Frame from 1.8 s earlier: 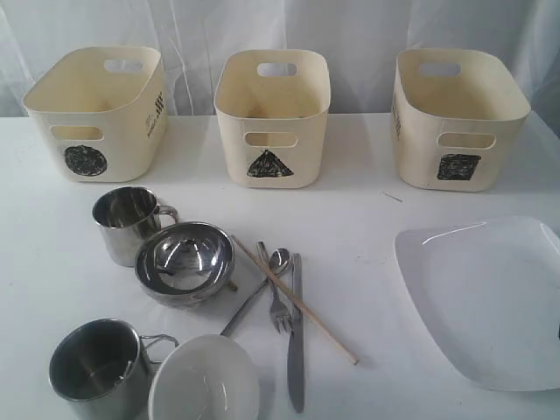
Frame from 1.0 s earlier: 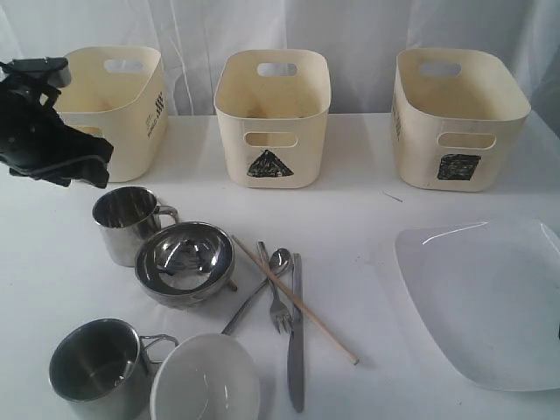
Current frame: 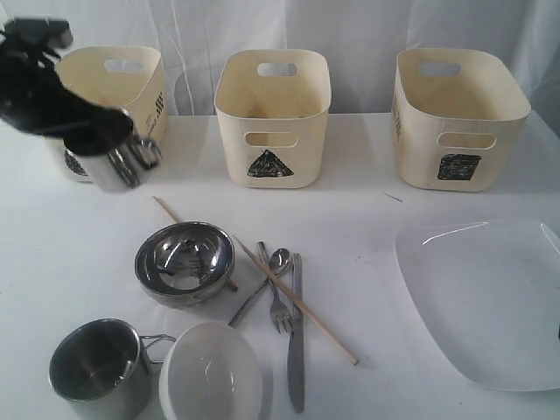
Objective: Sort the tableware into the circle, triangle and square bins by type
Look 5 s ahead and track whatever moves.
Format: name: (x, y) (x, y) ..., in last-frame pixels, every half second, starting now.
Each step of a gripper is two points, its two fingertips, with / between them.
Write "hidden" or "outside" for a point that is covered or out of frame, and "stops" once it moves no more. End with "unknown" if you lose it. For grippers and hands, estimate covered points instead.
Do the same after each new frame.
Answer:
small steel mug: (112, 151) (74, 22) (88, 111) (103, 98) stops
steel mug with wire handle: (104, 372) (104, 372) (104, 372) (104, 372) (104, 372) (104, 372) (103, 286) (102, 179) (79, 125) (75, 125) hidden
robot's left gripper: (91, 131)/(98, 131) outside (51, 50)/(78, 52) (51, 45)/(82, 43) (16, 290)/(58, 301) (54, 319)/(92, 328) (74, 345)/(107, 352) (93, 188)/(99, 190) (33, 31)/(40, 33) (68, 57)/(95, 62) (126, 174)/(154, 182)

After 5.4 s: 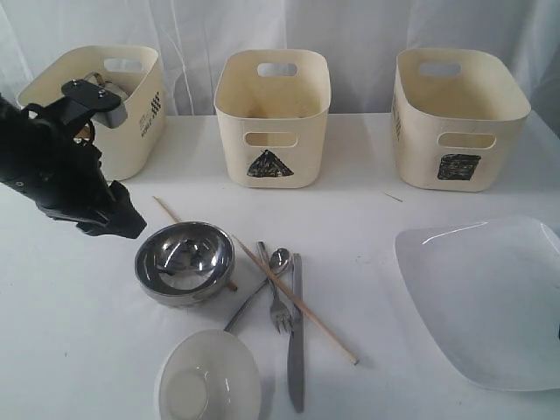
steel bowl: (185, 264) (184, 264) (157, 179) (107, 65) (79, 97) hidden hidden hidden hidden (68, 109) (68, 109)
white bowl: (209, 381) (209, 381) (209, 381) (209, 381) (209, 381) (209, 381) (209, 381) (210, 383) (211, 389) (179, 342) (117, 160)
robot's left gripper: (118, 210)/(154, 225) (138, 237)/(173, 246) (165, 221)/(176, 223) outside (66, 66)/(78, 67) (156, 252)/(179, 259) (184, 323)/(219, 349) (181, 326)/(216, 354) (192, 343)/(225, 379) (177, 335)/(181, 340) (89, 48)/(96, 51)

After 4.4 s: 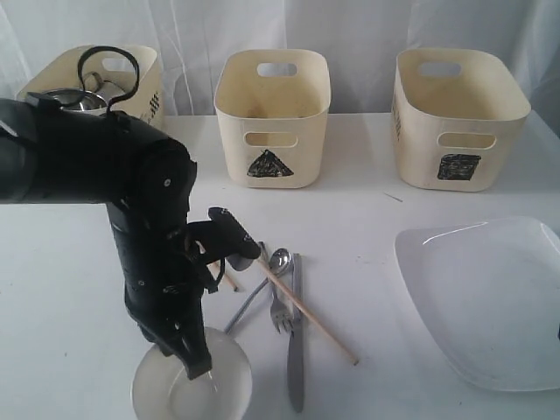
white bowl: (192, 379) (129, 197) (67, 15) (68, 64) (68, 103) stops
robot's left gripper: (186, 345)/(190, 351) (117, 110)/(124, 114) outside (51, 53)/(69, 55) outside outside outside outside outside outside outside

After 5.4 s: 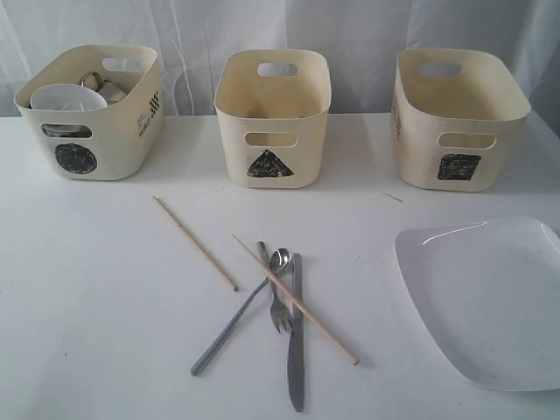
wooden chopstick: (296, 300) (296, 300) (296, 300) (296, 300) (290, 290) (293, 232) (311, 103) (316, 54) (311, 60) (279, 118) (279, 118)
robot's right gripper: outside (395, 255)/(435, 230) (285, 299)/(315, 268) (266, 307)/(294, 279) (268, 311)/(282, 296) (255, 222)/(260, 218) (300, 56)/(306, 56) (320, 11)/(325, 13) (305, 36)/(319, 40) (280, 95)/(296, 92) (249, 260)/(281, 245)

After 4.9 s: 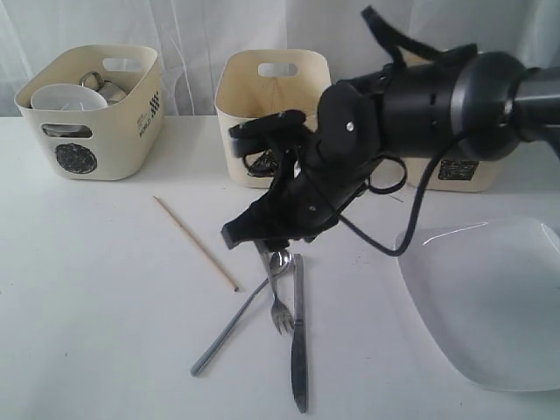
wooden chopstick: (196, 243) (196, 243) (196, 243) (222, 180) (266, 75) (278, 83) (274, 116) stops
steel fork: (275, 290) (275, 290) (275, 290) (275, 290) (275, 290) (275, 290) (275, 290) (274, 290) (274, 290) (273, 290) (263, 289)
robot's right gripper: (259, 245)/(291, 231) (207, 272)/(235, 243) (208, 286)/(230, 256) (204, 275)/(207, 272) (283, 86)/(288, 86) (263, 78)/(271, 78) (270, 105)/(293, 101) (256, 262)/(287, 243) (257, 303)/(288, 280) (253, 308)/(282, 286) (261, 297)/(263, 295)

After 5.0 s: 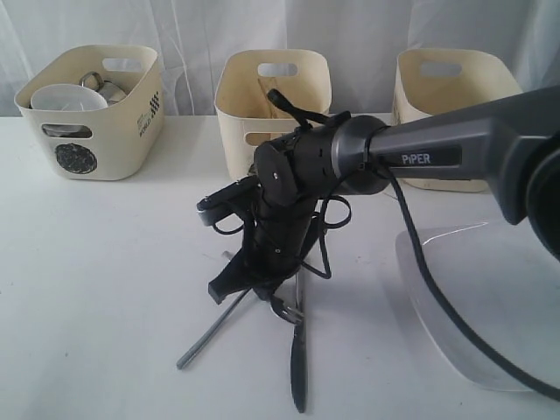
wooden chopstick: (279, 118) hidden (279, 118) (279, 126) (279, 131) hidden hidden hidden hidden hidden (279, 138)
wooden chopstick: (274, 116) hidden (274, 116) (276, 123) (277, 128) hidden hidden hidden hidden hidden (277, 128)
steel fork: (263, 289) (245, 166) (284, 48) (286, 101) (287, 133) hidden hidden hidden hidden hidden hidden
long steel spoon: (232, 308) (230, 311) (230, 311) (230, 311) (230, 311) (230, 311) (230, 311) (230, 311) (237, 309) (248, 167) (302, 64)
robot's right gripper: (261, 297)/(263, 295) (242, 168)/(246, 166) (281, 50)/(284, 50) (269, 65)/(288, 63) (265, 239)/(268, 210) (253, 305)/(229, 272) (248, 309)/(224, 278) (253, 312)/(235, 283) (251, 311)/(250, 308) (250, 181)/(253, 179) (307, 66)/(311, 67)

